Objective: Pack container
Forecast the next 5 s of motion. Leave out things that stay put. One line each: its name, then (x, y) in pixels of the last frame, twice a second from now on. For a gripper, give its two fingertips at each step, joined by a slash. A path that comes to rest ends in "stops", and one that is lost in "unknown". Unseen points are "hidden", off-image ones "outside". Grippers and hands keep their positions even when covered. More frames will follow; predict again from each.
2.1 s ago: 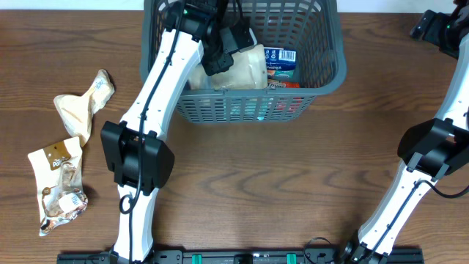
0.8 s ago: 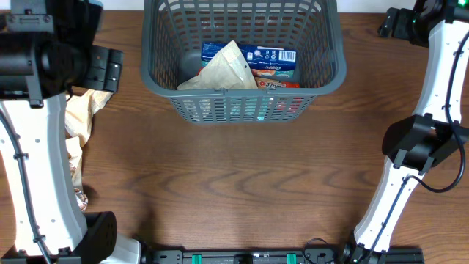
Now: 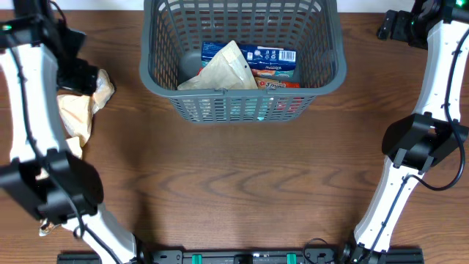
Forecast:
crumpled beige pouch: (82, 106) (82, 106) (84, 105) (84, 104) (91, 117) (103, 107) (108, 76) (191, 52) (211, 64) (222, 75) (223, 76)
robot's left gripper: (53, 80)/(92, 90) (78, 100)/(106, 112) (63, 96)/(93, 108) (68, 92)/(96, 105) (89, 113)/(103, 118) (104, 99)/(111, 100) (95, 59)/(103, 61) outside (219, 29)/(220, 31) (219, 67)/(220, 69) (205, 58)/(212, 75)
robot's right gripper: (381, 32)/(416, 41) (380, 32)/(415, 41) (375, 32)/(410, 40) (374, 33)/(409, 41) (373, 34)/(408, 41) (372, 34)/(408, 41) stops

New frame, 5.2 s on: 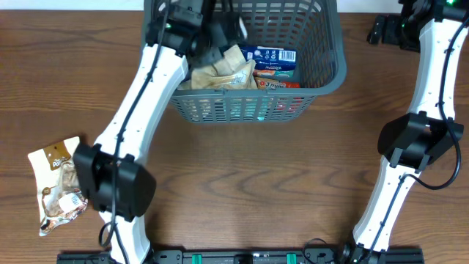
cream snack bag with brown label: (59, 184) (59, 184) (59, 184) (59, 184) (59, 184) (59, 184) (59, 184) (62, 183) (70, 177) (88, 125) (129, 45)
robot's left gripper: (200, 23)/(210, 45) (90, 2)/(129, 23) outside/(50, 100) (21, 198)/(69, 169) (44, 198)/(85, 174) (45, 190)/(82, 169) (54, 192)/(87, 174) (60, 195)/(90, 181) (78, 187)/(80, 186) (92, 122)/(94, 122) (127, 8)/(130, 9)

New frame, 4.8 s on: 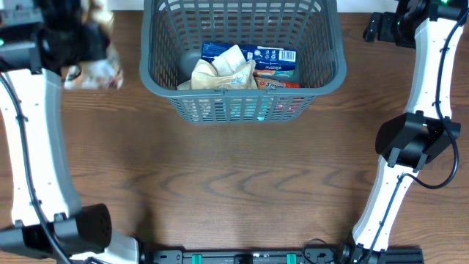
cream snack bag with brown label: (92, 51) (184, 35) (197, 40) (209, 45) (222, 51) stops
robot's left gripper: (99, 35)/(101, 35) (189, 15)/(191, 17) (221, 48)/(222, 49) (209, 39)/(224, 72) (141, 16)/(179, 39) (78, 60)/(128, 74) (72, 117)/(122, 123) (90, 140)/(136, 145) (94, 144)/(139, 148) stops
robot's right gripper: (367, 35)/(403, 41) (367, 35)/(403, 41) (367, 35)/(403, 40) (367, 34)/(403, 39) (375, 17)/(413, 20) (388, 30)/(432, 35) (402, 42)/(456, 45) (352, 111)/(399, 104) (335, 159)/(376, 153) (334, 160)/(375, 153) (337, 156)/(382, 145)

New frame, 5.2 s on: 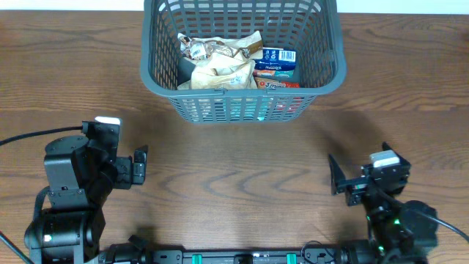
robot's left gripper: (94, 144)/(140, 148) (94, 144)/(140, 148) (94, 144)/(140, 148) (94, 144)/(140, 148) (94, 144)/(140, 148) (100, 149)/(147, 156) (116, 139)/(160, 146) (113, 144)/(155, 146) (112, 149)/(153, 149) stops
robot's right gripper: (331, 154)/(375, 144) (325, 149)/(366, 142) (331, 150)/(372, 148) stops

